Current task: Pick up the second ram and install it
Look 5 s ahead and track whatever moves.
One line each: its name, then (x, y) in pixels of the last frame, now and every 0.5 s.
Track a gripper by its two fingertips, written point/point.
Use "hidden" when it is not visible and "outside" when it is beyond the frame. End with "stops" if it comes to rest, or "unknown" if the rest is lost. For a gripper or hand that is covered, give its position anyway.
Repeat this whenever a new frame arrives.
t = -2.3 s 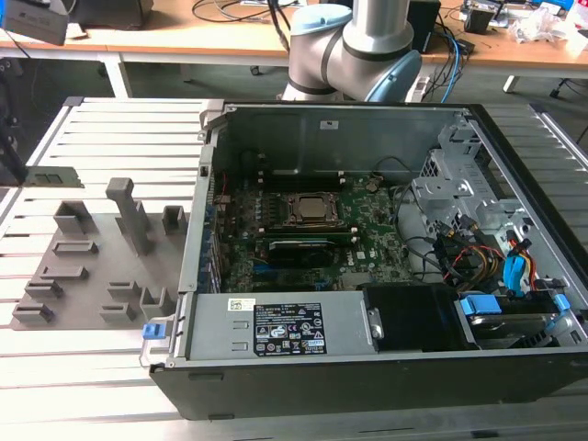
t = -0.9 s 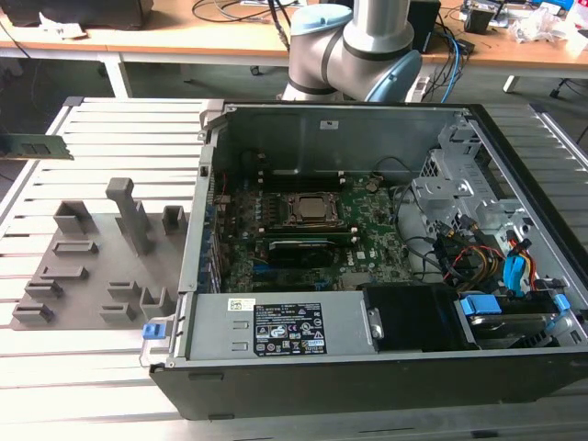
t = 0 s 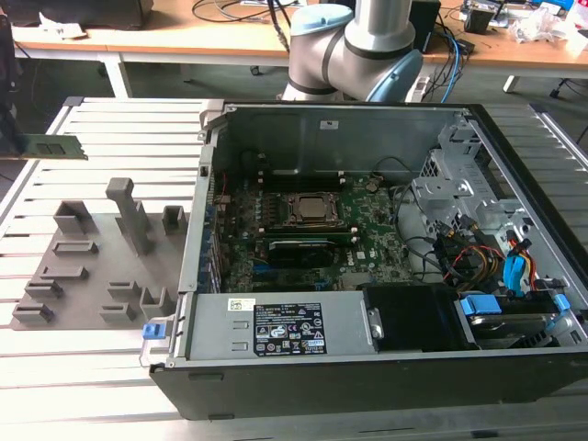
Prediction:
green RAM stick: (5, 146) (38, 146) (66, 145) (89, 145) (114, 145) (137, 146) (158, 146) (174, 146) (190, 146) (206, 146) (230, 146)
black robot gripper: (8, 153)/(14, 148) (42, 153)/(47, 148) (71, 153)/(76, 148) (93, 153)/(98, 148) (118, 153)/(122, 148) (140, 153)/(144, 148) (160, 153)/(164, 148) (176, 153)/(180, 148) (192, 153)/(196, 148) (209, 153)/(211, 148) (234, 153)/(236, 148)

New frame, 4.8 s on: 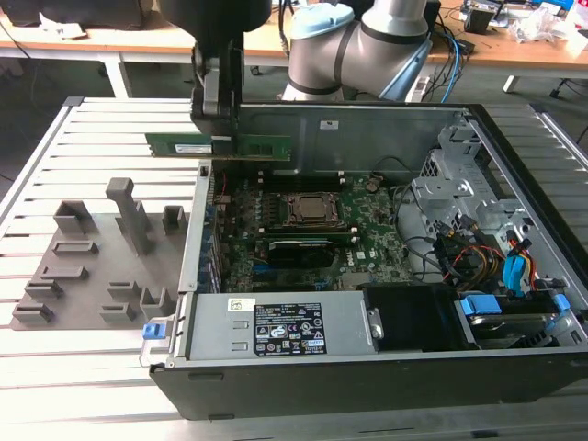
green RAM stick: (220, 146) (245, 146) (263, 146) (277, 145) (288, 144) (296, 146) (299, 153) (302, 160) (305, 166) (309, 171) (312, 176)
black robot gripper: (223, 153)/(225, 148) (250, 153)/(251, 148) (269, 153)/(270, 148) (283, 152)/(284, 147) (294, 151)/(295, 146) (303, 153)/(304, 148) (306, 160)/(307, 155) (310, 167)/(311, 162) (313, 173)/(314, 167) (316, 178)/(317, 172) (319, 183)/(320, 177)

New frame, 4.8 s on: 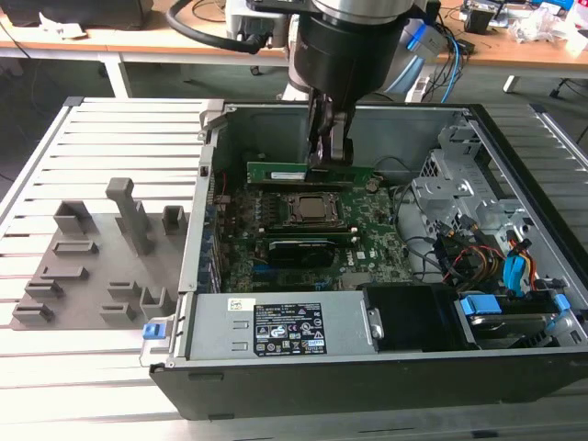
green RAM stick: (311, 175) (313, 179) (315, 178) (317, 172) (320, 169) (323, 171) (327, 176) (330, 183) (332, 188) stops
black robot gripper: (318, 181)/(319, 175) (321, 185)/(321, 179) (323, 183)/(323, 178) (324, 178)/(325, 173) (328, 176)/(329, 170) (330, 177)/(331, 172) (334, 182)/(335, 177) (338, 188)/(339, 184) (339, 193)/(340, 189) stops

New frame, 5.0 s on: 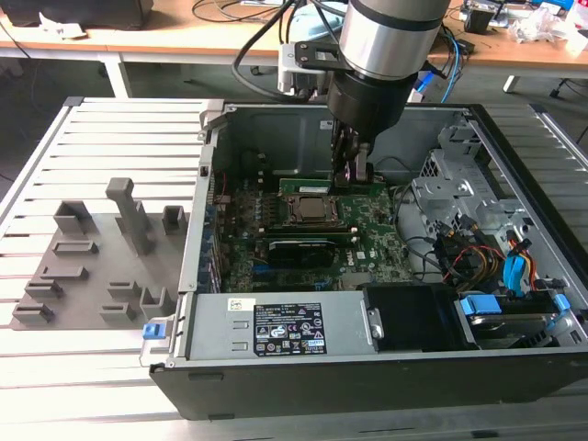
green RAM stick: (332, 188) (331, 193) (330, 201) (329, 206) (328, 210) (326, 215) (325, 219) (324, 223) (322, 228) (322, 230) (321, 233)
black robot gripper: (339, 194)/(340, 189) (338, 199)/(339, 194) (336, 207)/(337, 202) (335, 211)/(336, 207) (334, 216)/(335, 211) (333, 220)/(334, 215) (332, 224)/(333, 219) (331, 228)/(332, 223) (330, 232)/(331, 227) (329, 234)/(330, 230) (329, 237)/(330, 232)

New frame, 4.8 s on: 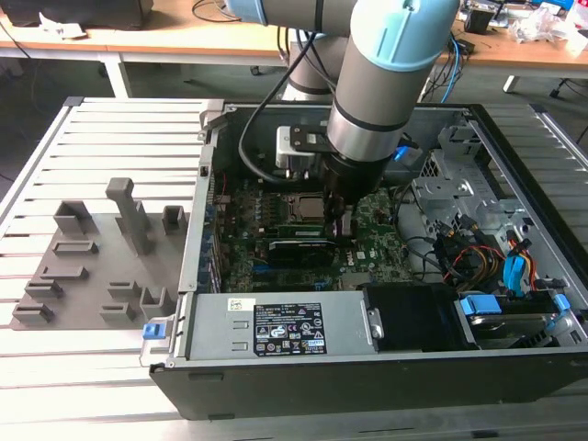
green RAM stick: (322, 232) (321, 234) (320, 235) (320, 235) (318, 233) (318, 230) (318, 226) (317, 226) stops
black robot gripper: (329, 236)/(330, 232) (328, 238)/(329, 233) (328, 239)/(329, 235) (327, 240)/(328, 235) (325, 237)/(326, 233) (325, 234)/(326, 229) (325, 230)/(326, 225) (324, 229)/(325, 225) stops

